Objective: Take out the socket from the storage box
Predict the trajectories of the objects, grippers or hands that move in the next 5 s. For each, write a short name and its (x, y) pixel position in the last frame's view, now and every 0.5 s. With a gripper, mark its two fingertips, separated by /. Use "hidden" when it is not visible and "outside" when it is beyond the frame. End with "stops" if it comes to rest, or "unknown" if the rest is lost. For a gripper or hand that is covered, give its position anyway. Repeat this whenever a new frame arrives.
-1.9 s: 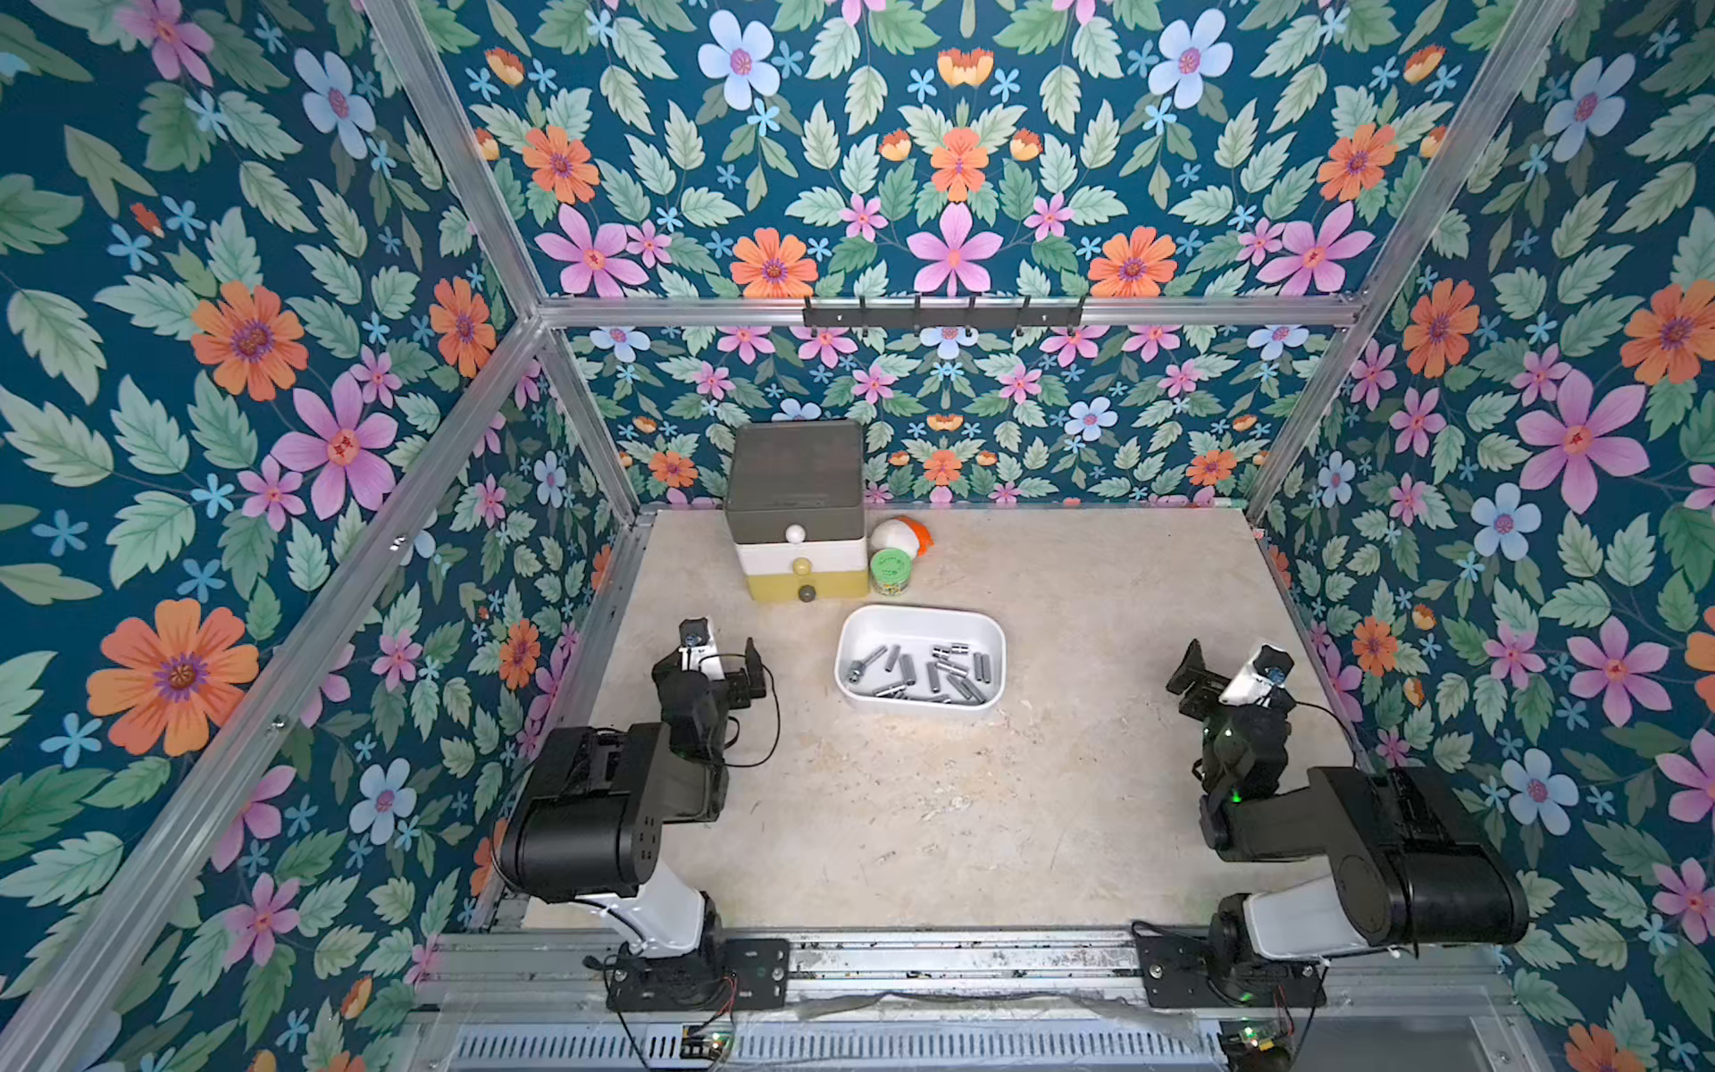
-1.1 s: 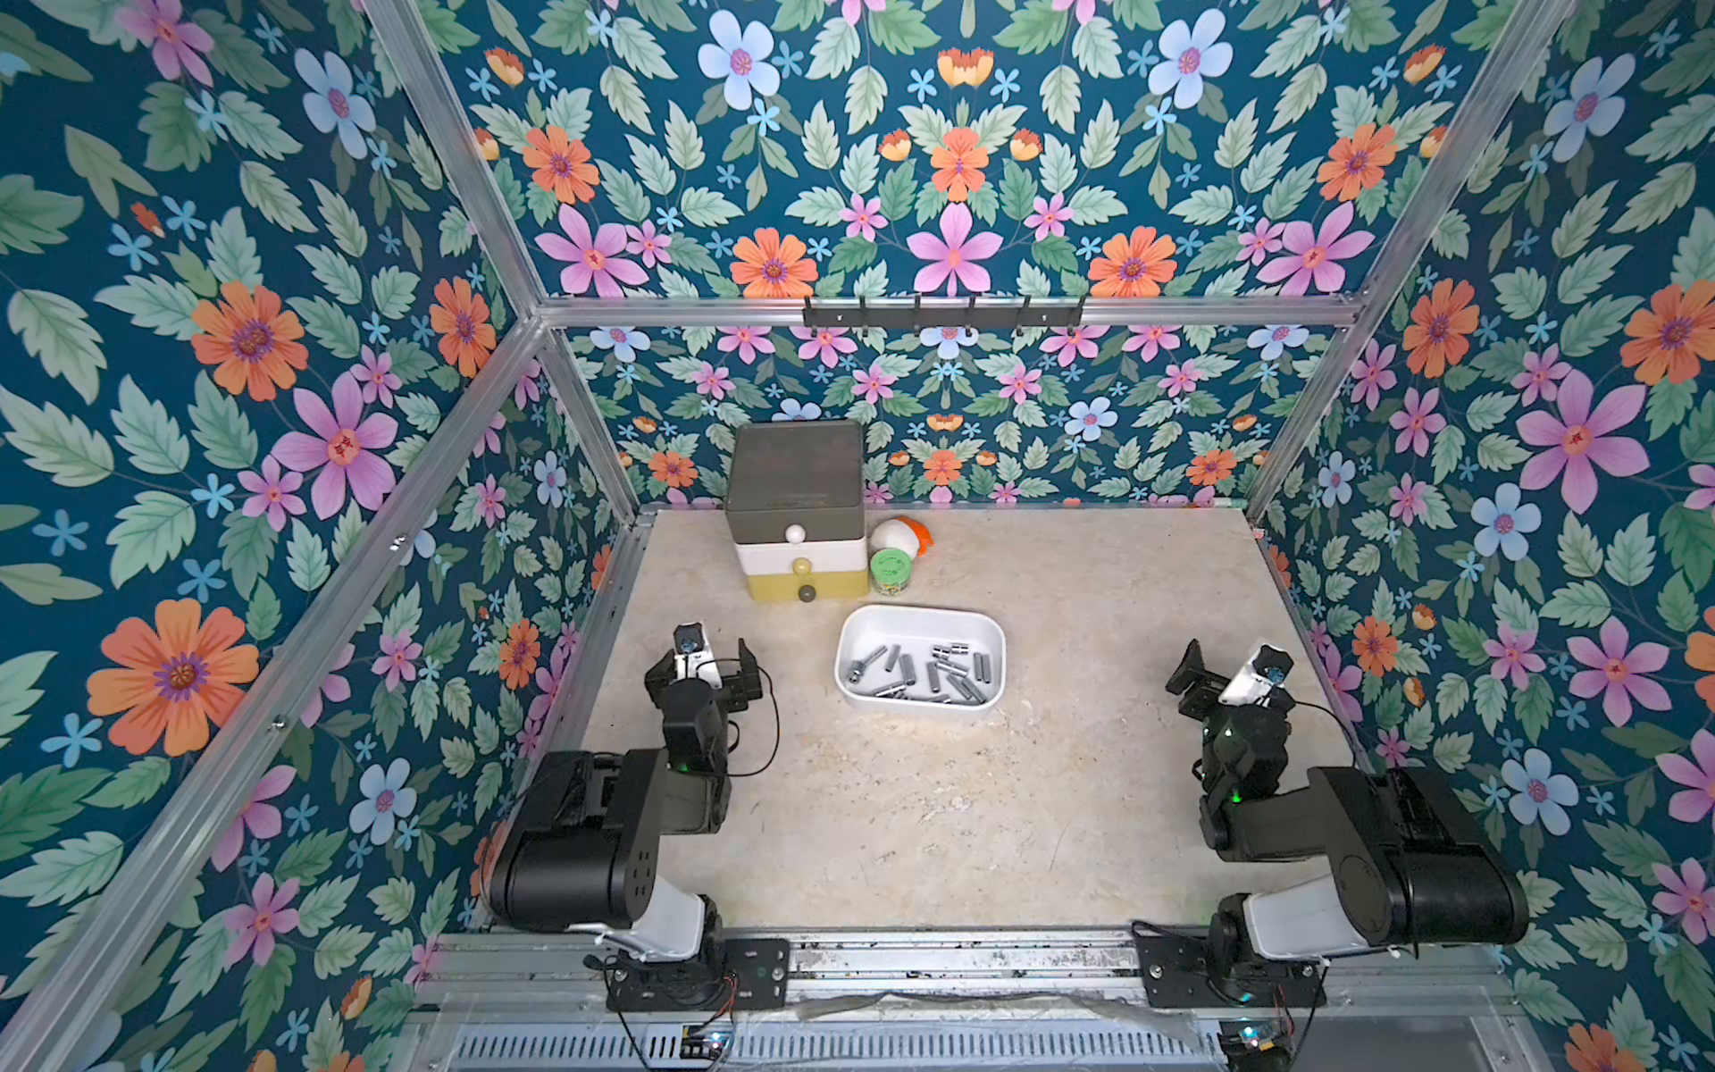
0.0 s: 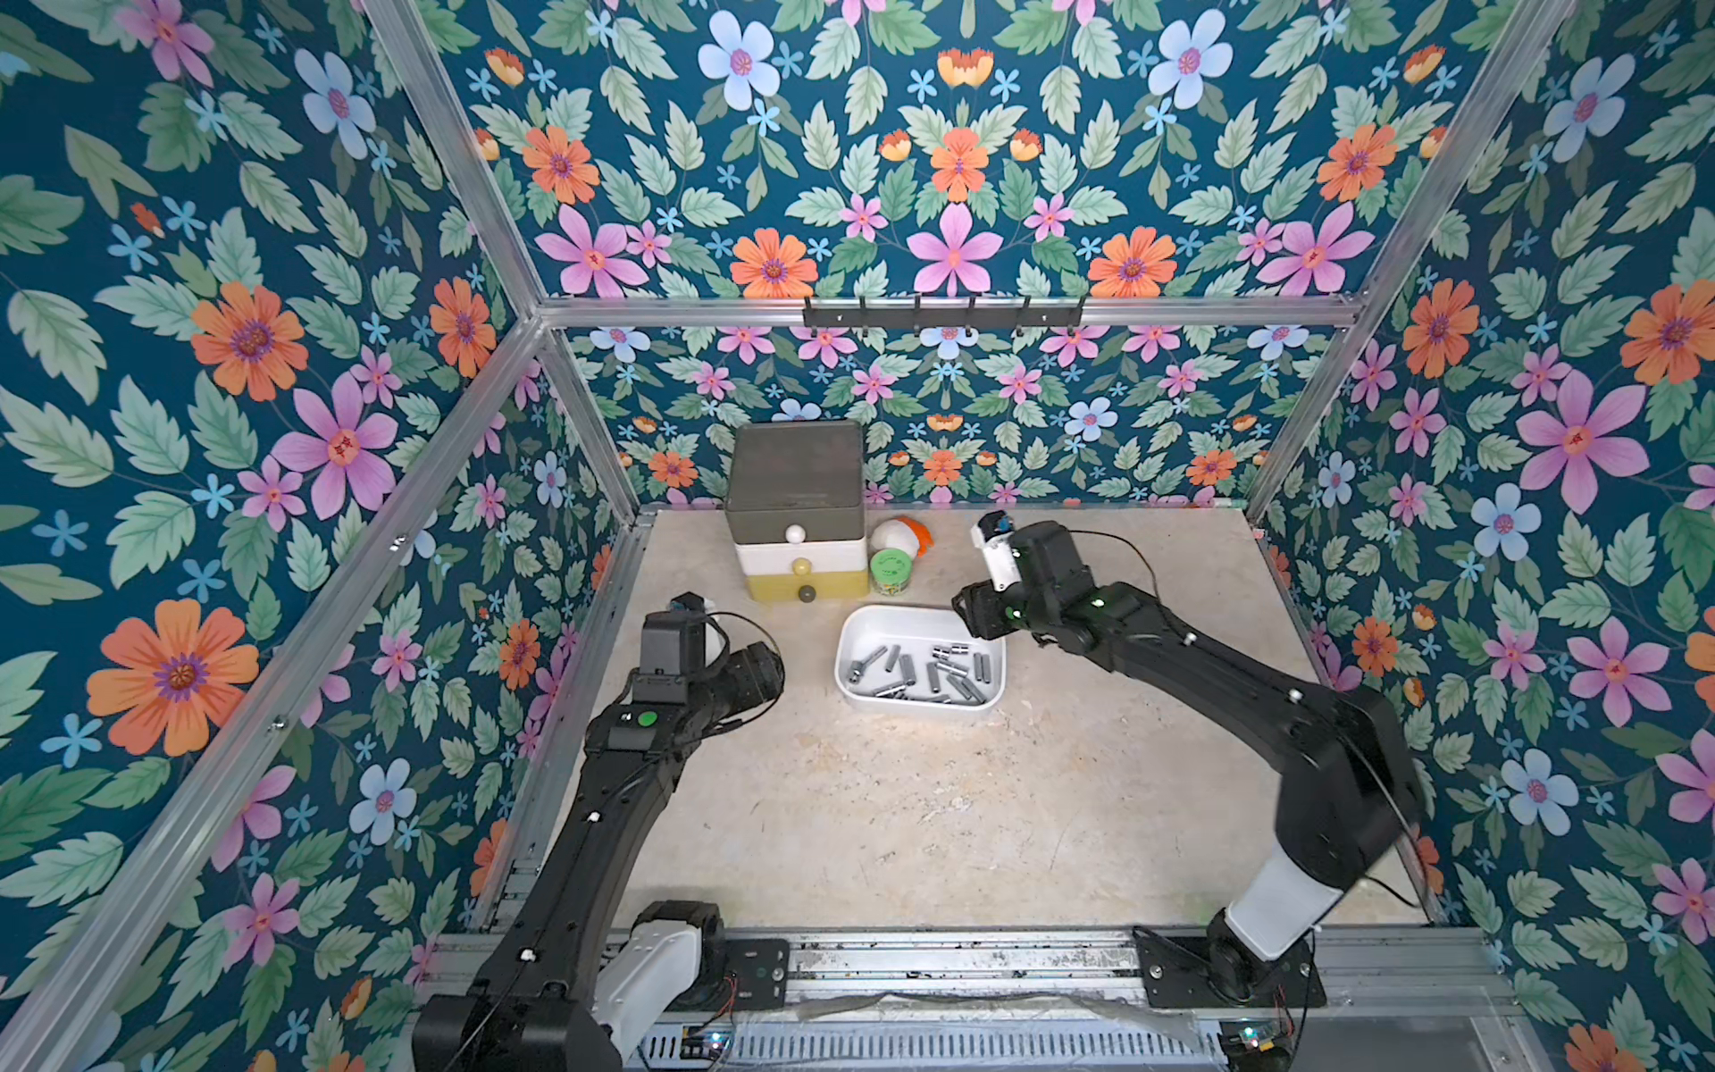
robot's right gripper: (957, 601)/(990, 590) (927, 637)/(946, 627) (934, 653)/(952, 642) (940, 656)/(950, 650) (926, 623)/(936, 619) (994, 605)/(1006, 603) (1034, 643)/(1045, 642) stops

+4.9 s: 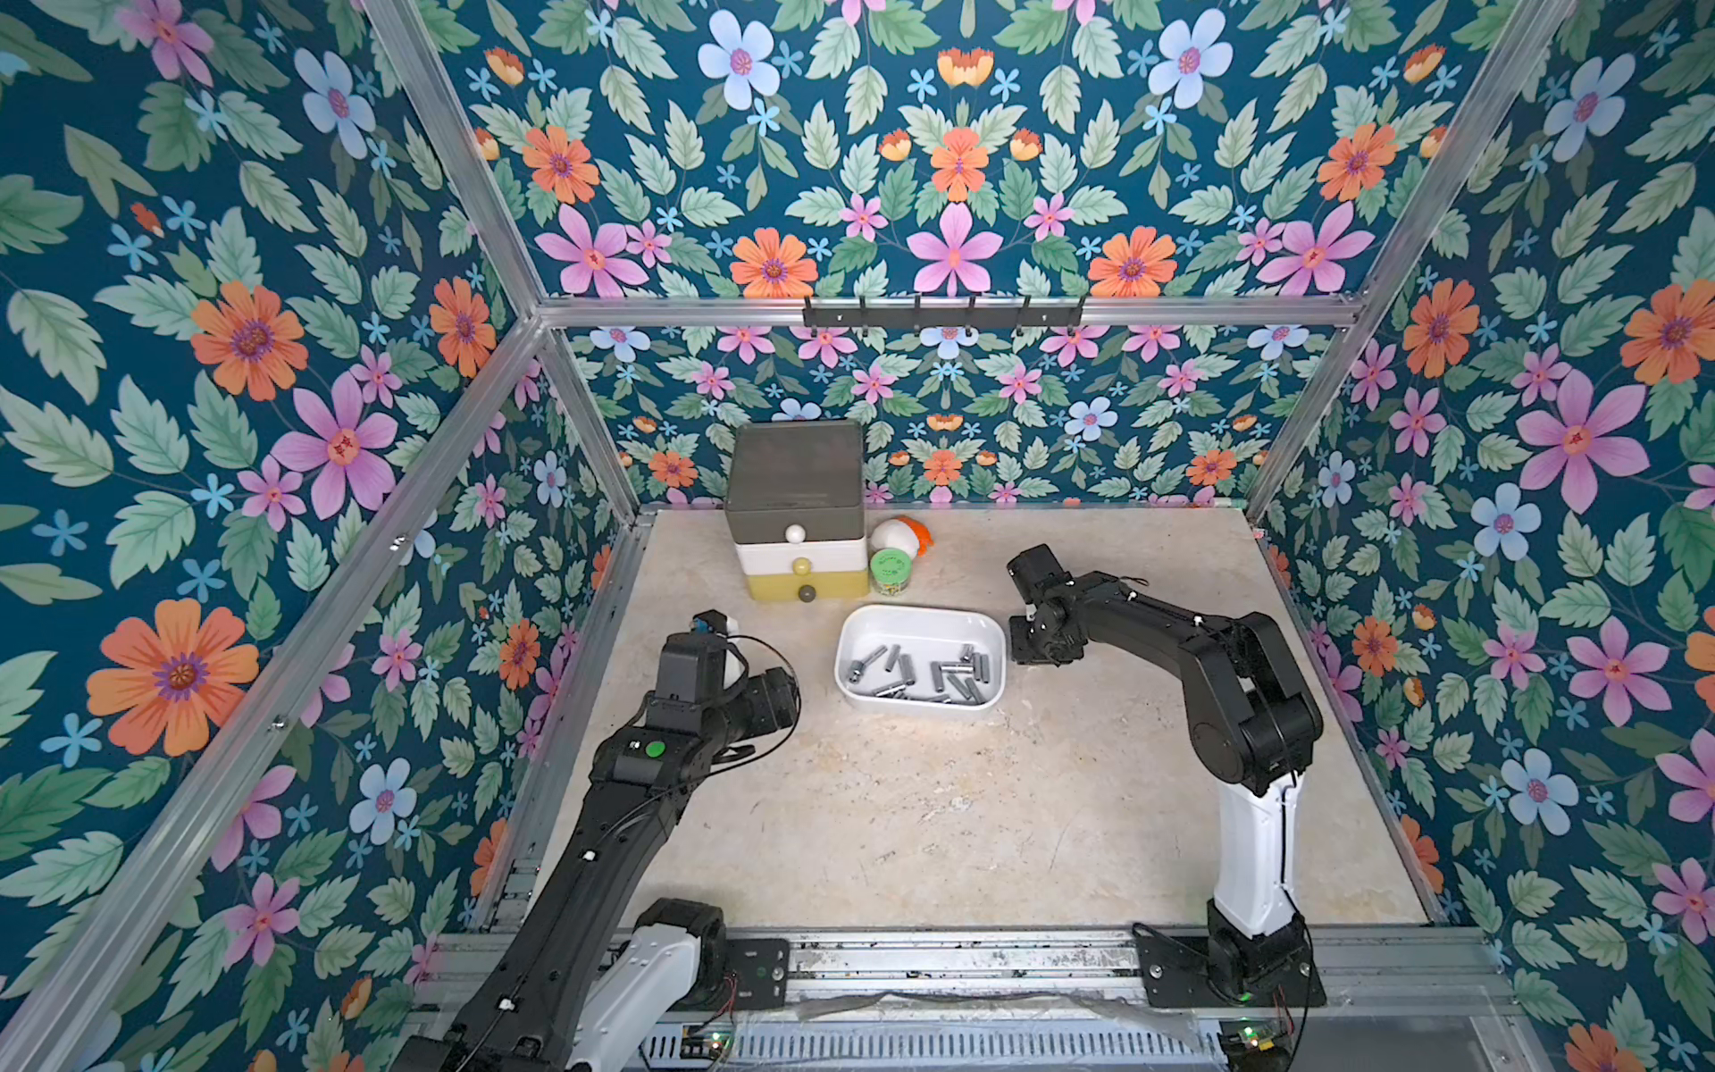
robot's left gripper: (745, 698)/(796, 684) (746, 699)/(798, 686) (751, 693)/(801, 680) (868, 643)/(913, 642) (950, 616)/(978, 617) (960, 643)/(978, 645) (957, 647)/(970, 648) (948, 647)/(959, 649) (934, 618)/(946, 619) (805, 667)/(818, 665) (805, 696)/(817, 694)
robot's right gripper: (1023, 653)/(1043, 653) (1028, 640)/(1051, 640) (1066, 662)/(1091, 664) (1099, 702)/(1123, 706) stops

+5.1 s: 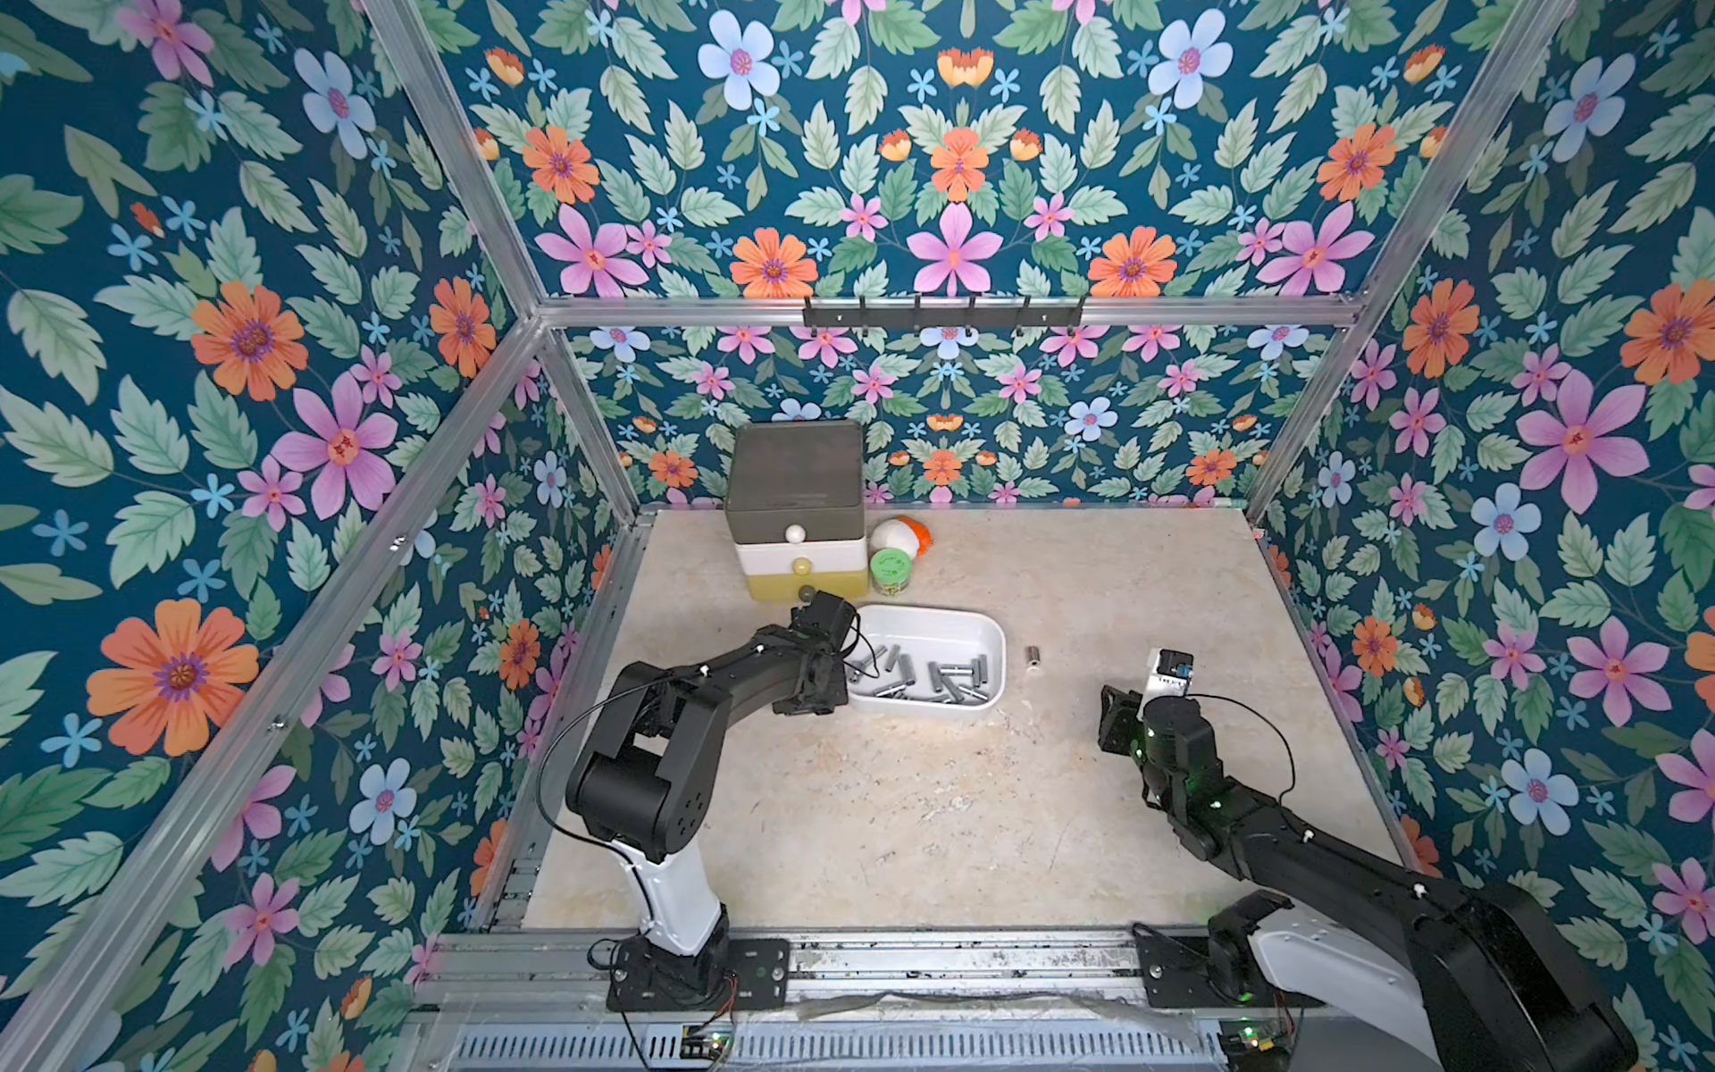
long metal socket: (908, 667) (908, 667) (908, 667) (908, 667) (908, 667) (908, 667) (908, 667) (908, 667) (908, 667) (921, 662) (972, 654)
robot's left gripper: (805, 698)/(817, 696) (804, 698)/(817, 696) (797, 696)/(819, 692) (791, 683)/(816, 678) (756, 683)/(787, 676) (749, 701)/(782, 695) stops
robot's right gripper: (1102, 692)/(1125, 697) (1102, 691)/(1125, 696) (1102, 692)/(1125, 697) (1102, 692)/(1125, 697) (1024, 637)/(1047, 637) (925, 630)/(946, 628) (894, 650)/(911, 647) (905, 659)/(920, 656) (906, 652)/(912, 651) (912, 639)/(922, 638) (976, 620)/(987, 621)

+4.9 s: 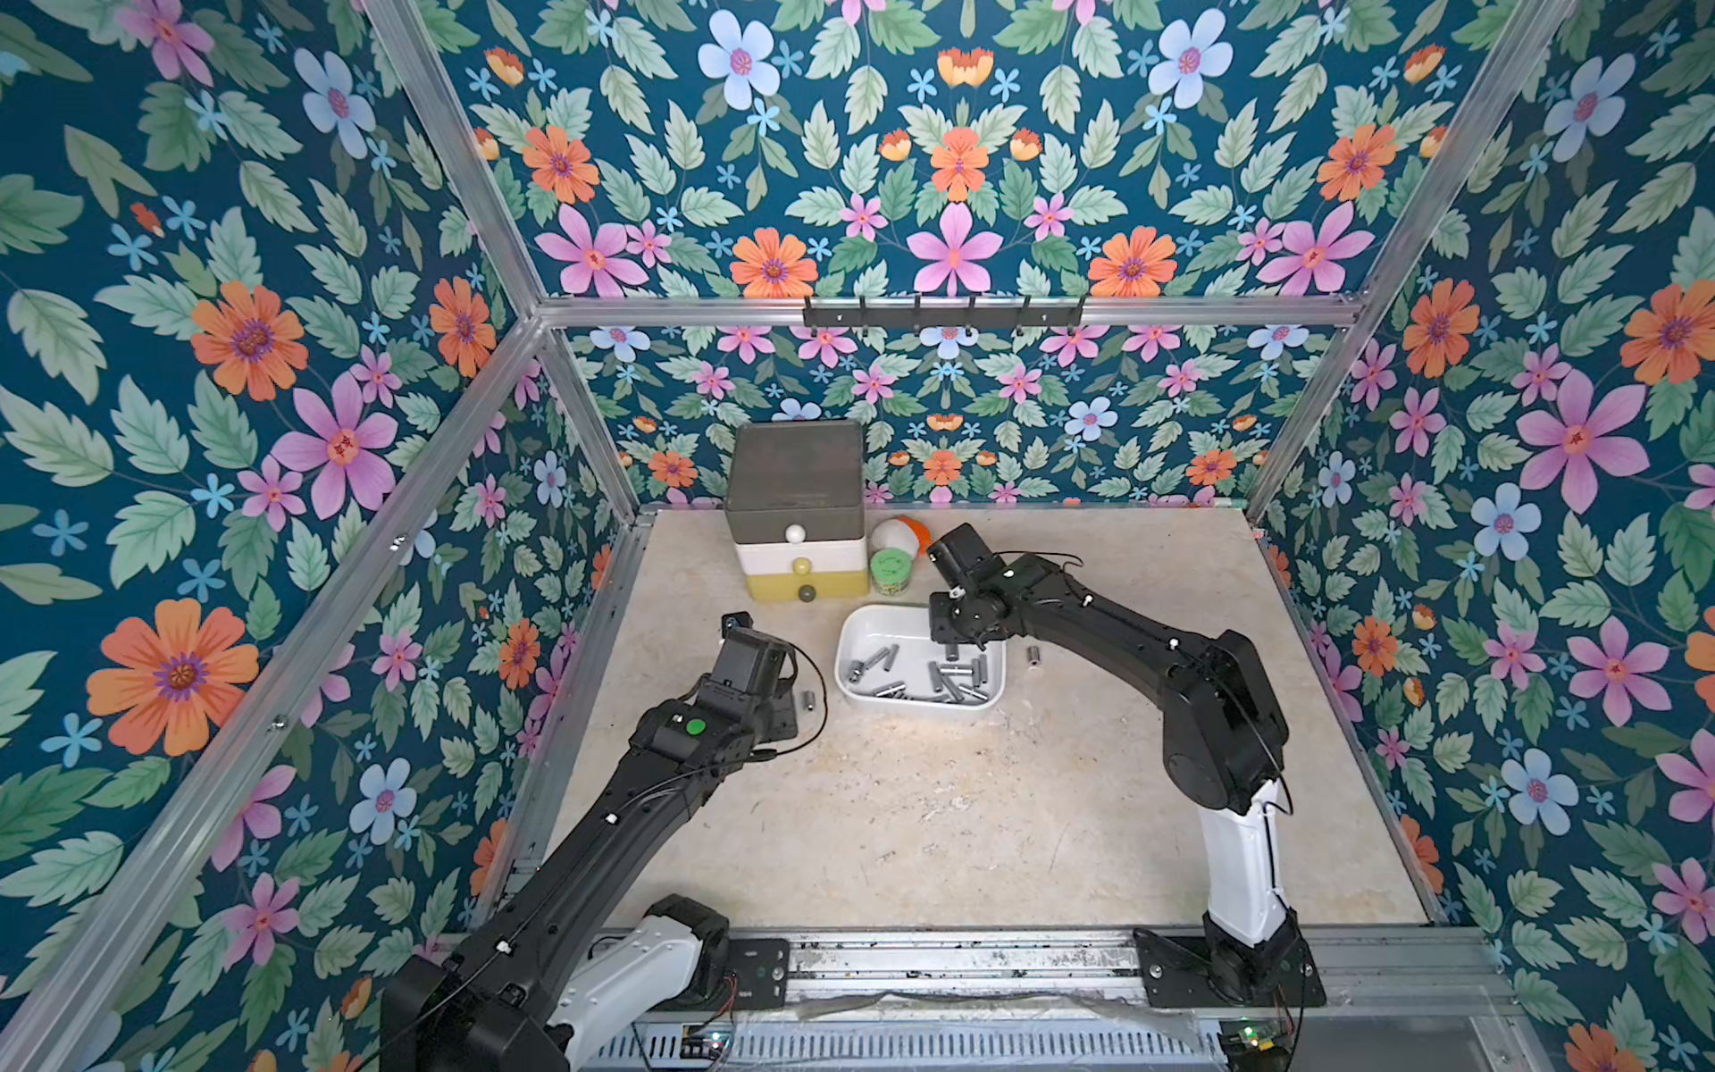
long metal socket: (951, 651) (1030, 661) (1058, 665) stops
robot's left gripper: (749, 705)/(783, 700) (750, 705)/(784, 700) (751, 706)/(785, 701) (751, 706)/(786, 702) (752, 707)/(786, 702) (754, 706)/(789, 701) (832, 651)/(862, 651) (880, 649)/(900, 650) (887, 651)/(902, 652) stops
robot's right gripper: (944, 626)/(954, 626) (1056, 641)/(1066, 643) (1057, 646)/(1067, 647) (1053, 649)/(1063, 650) (1049, 650)/(1067, 652) (1055, 634)/(1077, 636) (1084, 695)/(1107, 699) (1096, 719)/(1118, 725) (1093, 722)/(1115, 727) (1090, 722)/(1112, 727) (1079, 723)/(1101, 726)

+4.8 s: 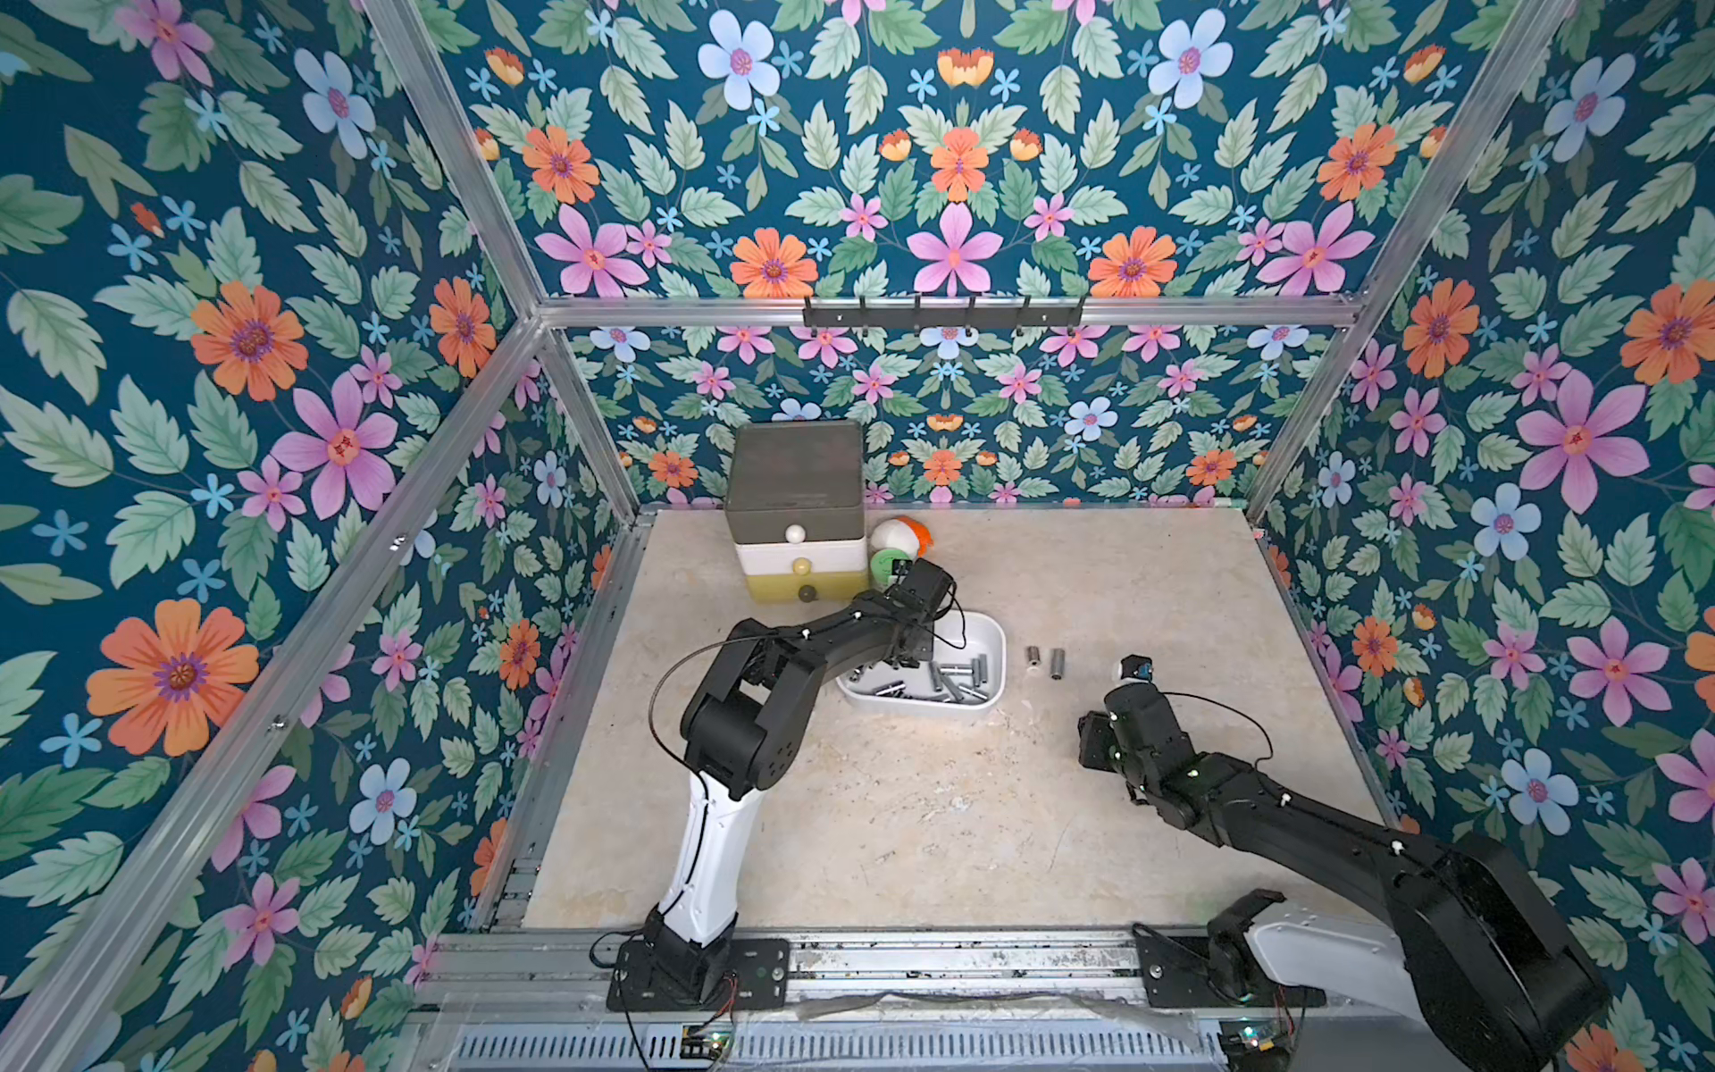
long metal socket: (892, 662) hidden hidden hidden hidden hidden hidden hidden hidden (874, 761) (874, 761)
robot's left gripper: (893, 644)/(900, 644) (898, 636)/(906, 636) (878, 612)/(886, 612) (779, 697)/(787, 695) (786, 729)/(793, 727) (867, 743)/(875, 743) (871, 744)/(879, 744) (866, 744)/(882, 743) (853, 713)/(880, 711) (779, 702)/(816, 700) (757, 707)/(799, 704)
robot's right gripper: (1079, 725)/(1101, 729) (1080, 722)/(1102, 726) (1080, 720)/(1103, 724) (1081, 720)/(1104, 724) (1081, 721)/(1104, 725) (1080, 721)/(1104, 725) (1080, 722)/(1103, 725) (1079, 722)/(1103, 725) (1068, 707)/(1094, 711) (946, 630)/(970, 628) (874, 627)/(898, 628)

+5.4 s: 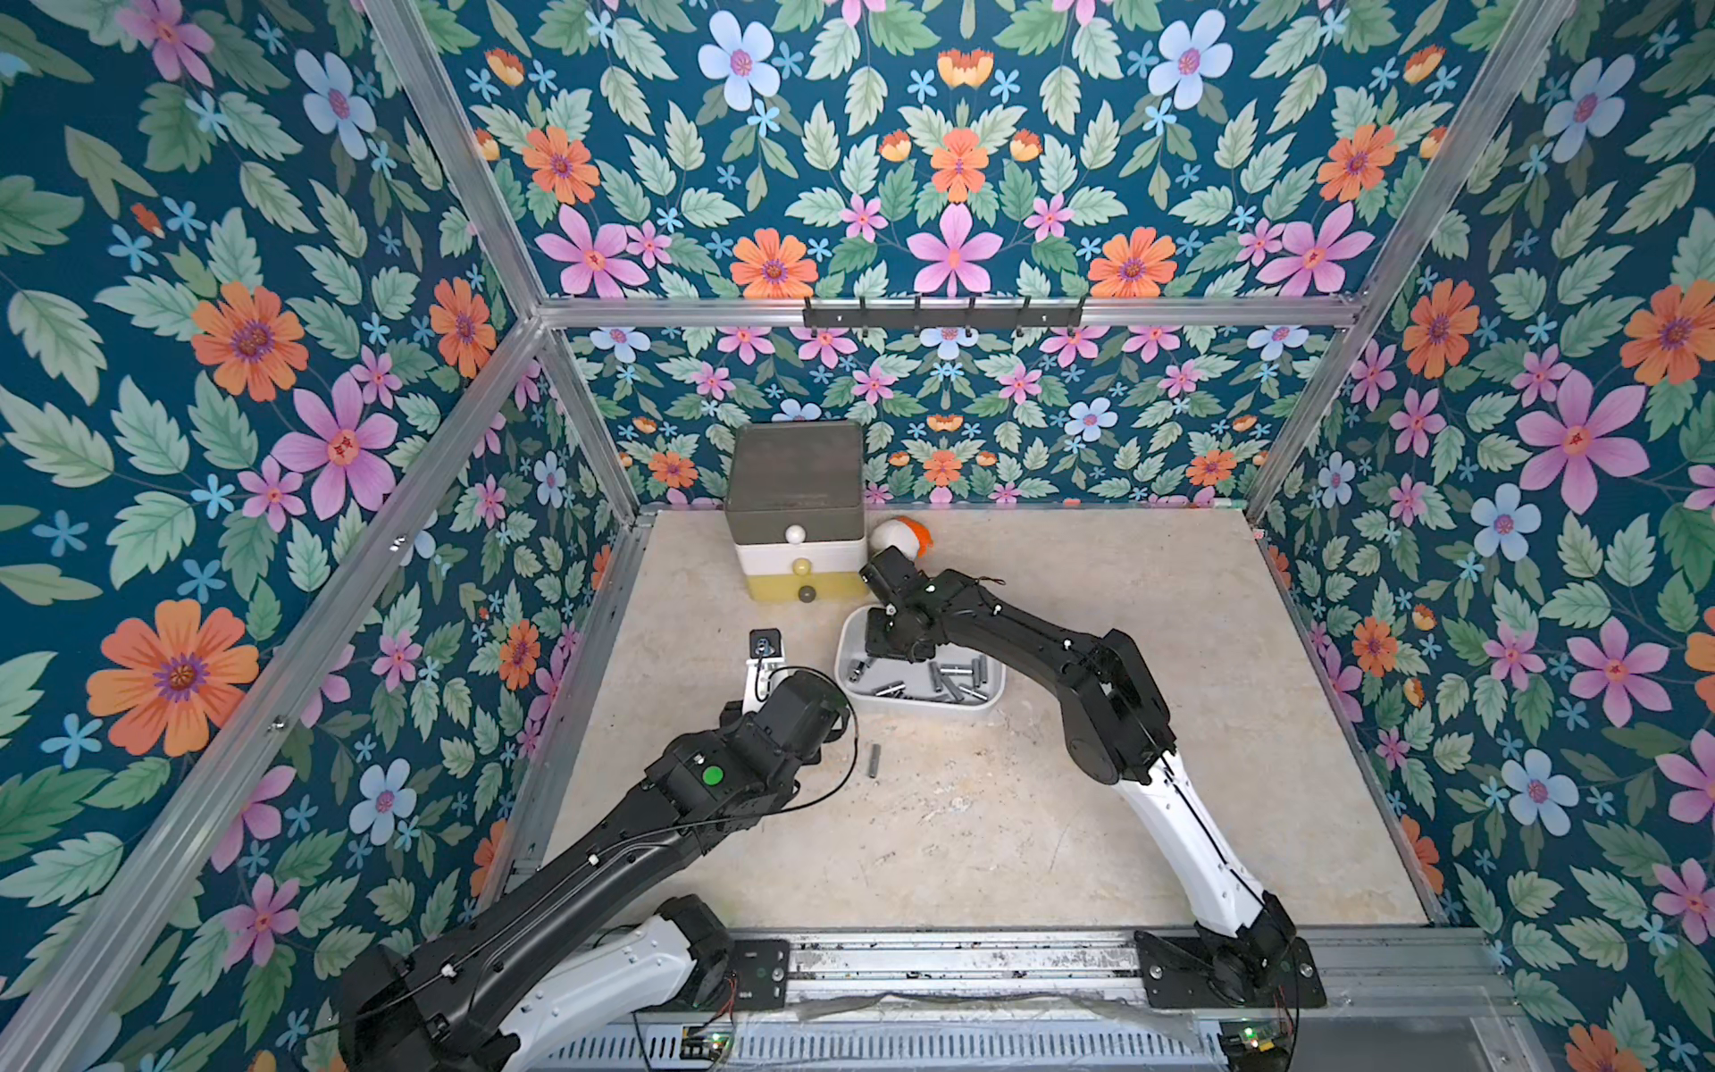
robot's left gripper: (758, 707)/(800, 705) (759, 708)/(801, 705) (759, 708)/(801, 706) (759, 708)/(801, 705) (759, 708)/(801, 705) (763, 710)/(805, 708) (780, 687)/(818, 683) (806, 665)/(840, 664) (803, 658)/(838, 657) (786, 676)/(823, 675) (782, 683)/(819, 682)
robot's right gripper: (872, 644)/(895, 647) (863, 641)/(879, 643) (867, 639)/(869, 639) (882, 622)/(883, 622) (859, 644)/(883, 644) (917, 643)/(942, 641) (980, 658)/(1006, 657) (963, 655)/(987, 655) (919, 638)/(939, 636) (903, 654)/(920, 651) (907, 651)/(913, 650)

